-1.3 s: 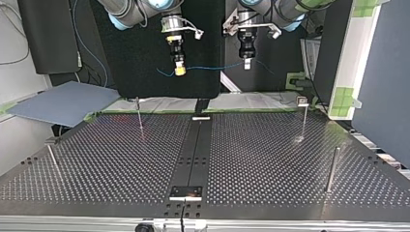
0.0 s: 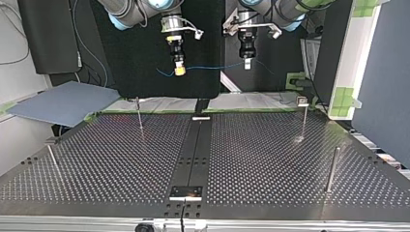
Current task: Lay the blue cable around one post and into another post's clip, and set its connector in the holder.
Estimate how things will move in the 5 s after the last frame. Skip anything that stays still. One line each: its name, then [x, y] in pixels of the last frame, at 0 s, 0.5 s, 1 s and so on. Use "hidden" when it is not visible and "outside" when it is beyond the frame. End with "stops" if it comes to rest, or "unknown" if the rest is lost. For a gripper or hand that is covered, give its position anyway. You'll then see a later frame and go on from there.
blue cable: [231, 66] [231, 66] [236, 63] [239, 61] [240, 68] [241, 74] [245, 84] [251, 95] [256, 105] [268, 114] [281, 129]
robot's left gripper: [247, 68] [247, 67] [250, 63] [249, 65] [250, 69] [256, 75] [259, 85] [275, 98] [299, 105] [320, 117] [356, 139]
robot's right gripper: [180, 70] [180, 70] [192, 66] [191, 58] [192, 64] [189, 71] [187, 88] [194, 100] [198, 110] [205, 118] [212, 123]

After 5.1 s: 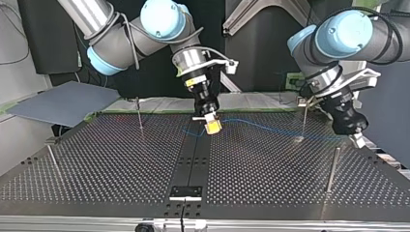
blue cable: [283, 133] [291, 144] [295, 148] [295, 156] [291, 159] [284, 157] [278, 154] [272, 150] [265, 147] [261, 143] [256, 138]
robot's left gripper: [361, 144] [372, 160] [387, 167] [375, 180] [373, 182] [355, 171] [348, 169] [348, 169] [338, 170] stops
robot's right gripper: [212, 125] [219, 136] [220, 140] [225, 146] [225, 149] [215, 150] [211, 143] [200, 132] [183, 122] [166, 115] [144, 109]

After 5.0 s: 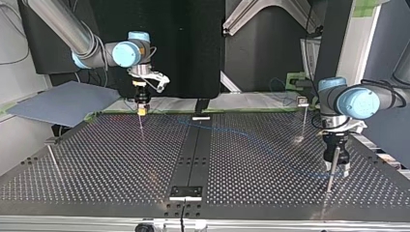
blue cable: [256, 138] [249, 144] [243, 135] [241, 133] [241, 131] [238, 138] [243, 134] [248, 130] [251, 127] stops
robot's right gripper: [144, 109] [123, 97] [118, 79] [111, 70] [106, 72] [94, 78] [104, 73] [115, 69] [117, 74] [115, 78] [112, 78]

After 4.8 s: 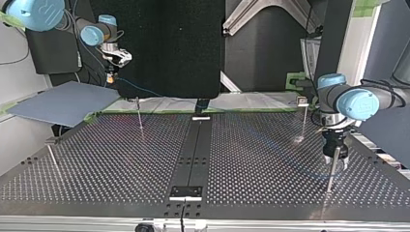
blue cable: [251, 126] [252, 125] [253, 124] [255, 124] [257, 125] [258, 127] stops
robot's left gripper: [337, 165] [337, 165] [339, 163] [337, 164] [340, 163] [336, 162] [334, 157] [335, 157] [332, 153] [330, 151] [336, 151]
robot's right gripper: [112, 78] [115, 80] [118, 81] [119, 81] stops

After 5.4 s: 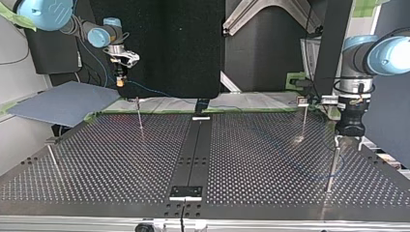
robot's left gripper: [349, 147] [367, 143] [381, 149] [354, 141] [353, 143] [351, 144] [347, 144] [348, 145] [349, 143] [351, 135] [351, 129]

